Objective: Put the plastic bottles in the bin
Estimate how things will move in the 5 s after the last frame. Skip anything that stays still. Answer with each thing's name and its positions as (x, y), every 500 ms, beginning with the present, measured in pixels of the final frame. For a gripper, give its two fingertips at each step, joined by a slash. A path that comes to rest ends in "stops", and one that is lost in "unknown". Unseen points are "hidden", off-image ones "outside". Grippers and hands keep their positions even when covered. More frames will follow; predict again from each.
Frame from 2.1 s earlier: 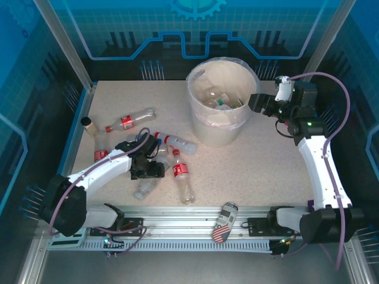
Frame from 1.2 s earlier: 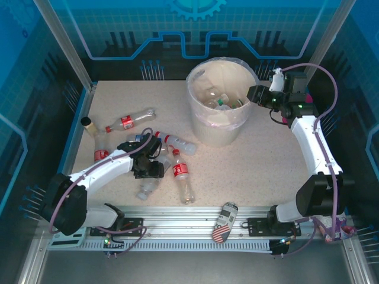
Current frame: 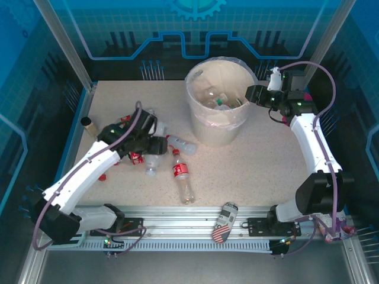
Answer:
white bin with plastic liner: (221, 101) (217, 102) (214, 102) stops
clear bottle with white cap: (155, 148) (178, 78) (212, 58) (221, 73) (221, 89) (220, 99) (221, 102) stops
left gripper: (165, 146)/(147, 142) (187, 83)/(168, 77) (219, 62)/(202, 57) (228, 77)/(213, 70) (230, 92)/(217, 81) (232, 91)/(219, 72) (211, 87)/(197, 71) (185, 129)/(171, 117) (182, 162)/(168, 154) (187, 165)/(172, 162) (185, 162)/(171, 161)
right gripper: (245, 96)/(248, 90) (240, 98)/(243, 92) (238, 98)/(241, 92) stops

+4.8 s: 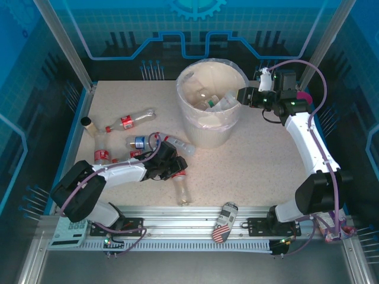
cola bottle with red label: (180, 179) (169, 163) (148, 123) (162, 74) (186, 79) (211, 84) (214, 91) (212, 97) (211, 101) stops
left gripper: (186, 166)/(172, 165) (175, 148)/(160, 148) (152, 110)/(137, 112) (166, 63)/(150, 68) (191, 73)/(177, 73) (217, 84)/(205, 79) (222, 92)/(210, 85) (223, 95)/(211, 83) (222, 89)/(207, 76) (209, 88)/(191, 75) (163, 106)/(147, 94)

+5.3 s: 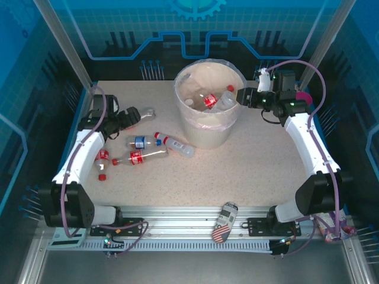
cola bottle with red label: (131, 121) (131, 121) (131, 121) (133, 123) (135, 124) (136, 123) (134, 124) (134, 108) (133, 91) (139, 73) (170, 65)
left gripper: (139, 115)/(123, 105) (146, 113)/(135, 102) (150, 118)/(142, 105) (150, 120)/(141, 109) (149, 116)/(139, 107) (150, 105)/(141, 96) (148, 117)/(136, 108) (145, 99)/(131, 93) (141, 80)/(126, 76) (144, 60)/(128, 61) (176, 54)/(160, 54)

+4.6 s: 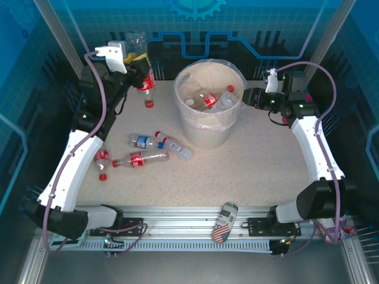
clear bottle with white cap: (223, 104) (223, 104) (223, 104) (223, 104) (223, 104) (223, 105) (221, 106) (219, 108) (219, 108) (217, 107) (216, 107)
cola bottle with red label: (142, 69) (177, 64) (210, 66) (212, 84) (212, 90) (210, 93) (209, 95) stops
left gripper: (147, 56)/(130, 58) (184, 54)/(168, 53) (219, 59)/(204, 54) (223, 78)/(210, 71) (223, 85)/(212, 78) (224, 89)/(213, 75) (223, 83)/(210, 66) (204, 78)/(189, 62) (137, 118)/(119, 107) (117, 137)/(99, 129) (115, 142)/(97, 136)

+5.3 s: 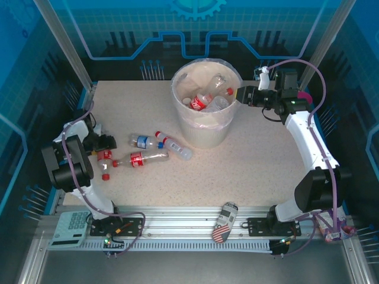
cola bottle with red label: (105, 154) (105, 152) (112, 131) (126, 96) (156, 59) (187, 61) (199, 75) (199, 84) stops
left gripper: (114, 145)/(97, 140) (113, 142)/(97, 139) (119, 122)/(104, 119) (133, 90)/(117, 88) (161, 61)/(144, 60) (192, 63)/(178, 59) (208, 78)/(195, 70) (207, 88)/(196, 78) (211, 91)/(199, 74) (212, 90)/(198, 71) (208, 88)/(192, 70)

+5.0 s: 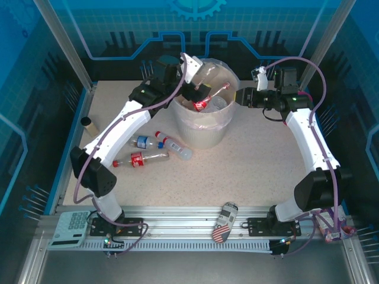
cola bottle with red label: (142, 159) (142, 159) (142, 159) (143, 161) (144, 166) (145, 170) (145, 168) (144, 166) stops
small bottle with blue label: (146, 142) (146, 142) (146, 142) (145, 143) (145, 144) (147, 140) (147, 140) (145, 142) (145, 143) (143, 136) (139, 115)
left gripper: (211, 87)/(194, 69) (173, 103)/(157, 88) (148, 134)/(133, 130) (149, 133)/(132, 154) (149, 133)/(135, 152) (147, 125)/(134, 142) (137, 85)/(130, 79) (150, 103)/(136, 106) (151, 129)/(133, 147) (149, 127)/(137, 140) (144, 106)/(133, 117)

